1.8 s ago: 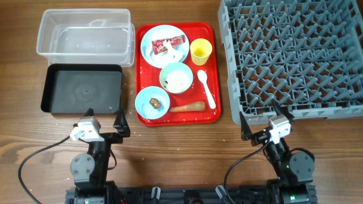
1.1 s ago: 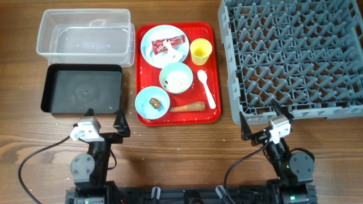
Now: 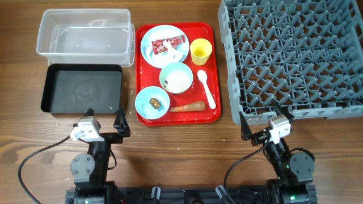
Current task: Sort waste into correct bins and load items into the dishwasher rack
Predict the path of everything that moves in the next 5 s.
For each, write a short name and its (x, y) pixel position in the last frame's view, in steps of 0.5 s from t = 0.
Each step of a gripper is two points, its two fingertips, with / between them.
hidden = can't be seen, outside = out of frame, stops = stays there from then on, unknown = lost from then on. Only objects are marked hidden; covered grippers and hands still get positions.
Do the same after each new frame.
red candy wrapper: (168, 44) (168, 44) (168, 44) (168, 44) (168, 44) (168, 44) hidden hidden (81, 48) (72, 48) (72, 48)
crumpled white napkin: (171, 53) (171, 53) (171, 53) (171, 53) (171, 53) (171, 53) (166, 53) (129, 49) (105, 47) (104, 47) hidden
robot's left gripper: (92, 109)/(121, 107) (92, 108)/(120, 106) (81, 95)/(113, 92) (90, 26)/(122, 23) (151, 27)/(175, 34) (161, 46)/(177, 53) (167, 43)/(167, 43) outside (84, 25)/(110, 23) (109, 43)/(138, 42) (125, 47)/(153, 44)

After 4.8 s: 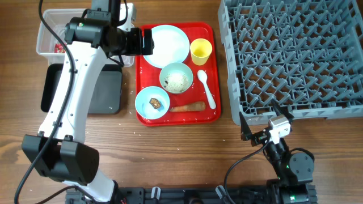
light blue bowl: (152, 103) (152, 103) (152, 103) (152, 103) (152, 103) (149, 103) (132, 94) (108, 79) (116, 51) (152, 29) (162, 46)
brown food scrap: (155, 103) (155, 103) (155, 103) hidden hidden hidden hidden (94, 95) (90, 97) (90, 97) hidden
robot's left gripper: (124, 46)/(153, 45) (124, 69)/(152, 61) (150, 90)/(178, 89) (158, 103)/(174, 106) (166, 110)/(169, 111) (164, 112)/(164, 112) (131, 83)/(131, 83) (95, 69)/(95, 69) (95, 58)/(95, 58) (170, 31)/(170, 31) (164, 46)/(175, 53)

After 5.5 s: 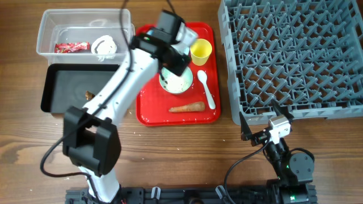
mint green bowl: (176, 78) (176, 78) (176, 78) (173, 78) (155, 80) (116, 83) (96, 80) (95, 77) (96, 70) (98, 67) (108, 70)
white rice: (176, 81) (176, 81) (176, 81) (173, 82) (154, 84) (112, 87) (90, 90) (91, 95) (96, 92) stops
robot's left gripper: (176, 59)/(188, 68) (191, 77)/(200, 84) (192, 83)/(196, 84) (190, 85)/(191, 85) (169, 80)/(169, 80) (129, 76)/(129, 76) (105, 67)/(105, 67) (96, 71)/(96, 71) (92, 61)/(92, 61) (90, 58)/(90, 58) (101, 62)/(101, 62)

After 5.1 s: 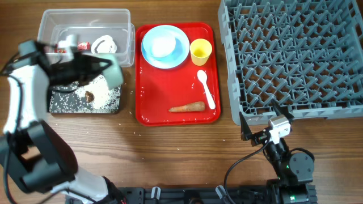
mint green bowl: (110, 71) (154, 75) (157, 80) stops
orange carrot: (188, 107) (188, 107) (188, 107) (188, 107) (188, 107) (188, 107) (189, 106) (169, 68) (127, 72) (80, 90) (82, 89)
robot's left gripper: (112, 63)/(112, 63) (171, 80)/(171, 80) (163, 88)/(175, 96) (179, 86)/(191, 103) (182, 99)/(191, 114) (184, 104)/(191, 115) (189, 107)/(190, 108) (182, 71)/(184, 72) (88, 68)/(89, 67) (79, 91)/(79, 89) (81, 97)/(81, 86)

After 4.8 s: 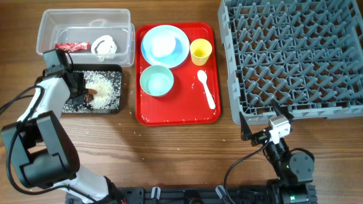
robot's left gripper: (81, 94)/(81, 88) (77, 95)/(80, 80) (112, 73)/(130, 63) (146, 72)/(171, 73) (147, 79)/(174, 81) (145, 77)/(172, 78) (141, 76)/(169, 77) (124, 73)/(152, 71) (109, 73)/(135, 66) (98, 75)/(124, 68) (98, 75)/(125, 68)
robot's right gripper: (241, 112)/(271, 100) (241, 112)/(271, 100) (241, 112)/(271, 100) (241, 112)/(271, 100) (241, 112)/(271, 100) (242, 111)/(273, 99) (246, 107)/(280, 92) (223, 67)/(246, 43) (195, 65)/(194, 35) (165, 53)/(181, 45) (152, 63)/(170, 55)

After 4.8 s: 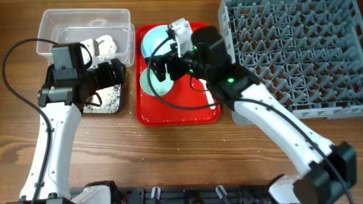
mint green bowl: (157, 80) (157, 80) (157, 80) (158, 82) (193, 43) (228, 3) hidden (251, 3) (247, 1) (256, 2) (255, 5)
robot's right gripper: (147, 59)/(171, 46) (160, 69)/(174, 68) (170, 78)/(177, 78) (173, 81)/(173, 81) (198, 48)/(198, 48) outside outside (262, 3)/(262, 3) (253, 3)/(253, 3) (270, 8)/(270, 8) (268, 14)/(268, 14)

